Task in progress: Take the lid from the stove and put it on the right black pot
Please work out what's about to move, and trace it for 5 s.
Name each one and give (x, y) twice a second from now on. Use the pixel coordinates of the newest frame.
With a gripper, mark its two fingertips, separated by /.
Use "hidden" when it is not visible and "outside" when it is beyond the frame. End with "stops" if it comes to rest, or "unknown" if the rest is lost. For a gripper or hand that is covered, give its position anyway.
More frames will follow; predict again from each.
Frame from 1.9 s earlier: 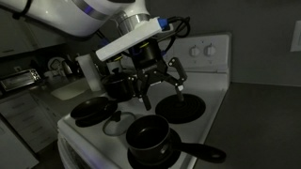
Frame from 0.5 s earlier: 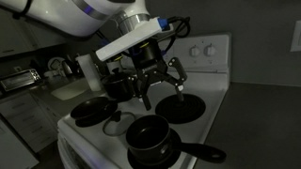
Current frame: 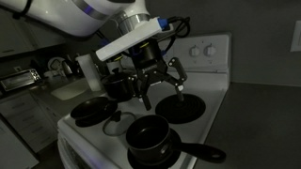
gripper: (181, 102)/(151, 110) (181, 102)/(151, 110) (181, 102)/(151, 110) (181, 102)/(151, 110) (181, 102)/(151, 110) (181, 102)/(151, 110) (181, 102)/(151, 110) (181, 97)/(152, 106) (181, 95)/(152, 105) (182, 89)/(155, 100) (182, 78)/(159, 89)

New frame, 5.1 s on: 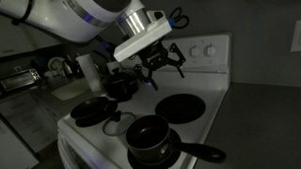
gripper: (182, 78)/(159, 89) (174, 76)/(153, 87) (131, 70)/(114, 78) (129, 71)/(111, 78) (146, 95)/(128, 98) (161, 108)/(142, 109) (157, 96)/(138, 99) (139, 90)/(121, 92) (135, 92)/(118, 94) (120, 97)/(103, 98) (119, 104)/(103, 106)

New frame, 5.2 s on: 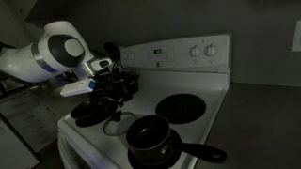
glass lid with black knob: (119, 124) (119, 124) (119, 124) (119, 124) (119, 124) (119, 124) (119, 124) (119, 124) (118, 123) (116, 120) (124, 109)
gripper: (122, 105)/(107, 107) (122, 103)/(107, 102) (113, 111)/(98, 109) (116, 113)/(101, 112) (124, 117)/(108, 115) (125, 116)/(110, 114) (124, 118)/(109, 116) (123, 120)/(110, 118) (120, 119)/(113, 117) (118, 116)/(111, 115) (125, 104)/(118, 105)

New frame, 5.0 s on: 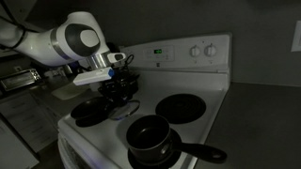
glass lid with black knob: (124, 109) (130, 100) (133, 92) (135, 94) (134, 114) (132, 125) (137, 126) (145, 124) (153, 122) (150, 122) (146, 126)
gripper: (125, 104)/(118, 105) (132, 94)/(125, 97) (135, 85)/(127, 88) (137, 87)/(128, 90) (135, 105)/(125, 107) (134, 119)/(124, 120) (137, 118)/(127, 118) (154, 112)/(144, 111) (156, 116)/(145, 115) (154, 115)/(144, 114) (147, 118)/(137, 116)

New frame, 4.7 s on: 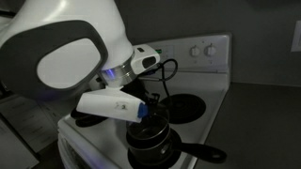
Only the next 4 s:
glass lid with black knob: (148, 122) (144, 129) (145, 131) (147, 130) (146, 130) (146, 132) (147, 132) (149, 130) (150, 129)
gripper: (150, 115)/(140, 114) (147, 120)/(137, 118) (148, 122)/(138, 120) (150, 123)/(139, 120) (149, 124)/(139, 121) (149, 125)/(138, 123) (150, 127)/(139, 126) (158, 126)/(137, 126) (166, 113)/(141, 117)

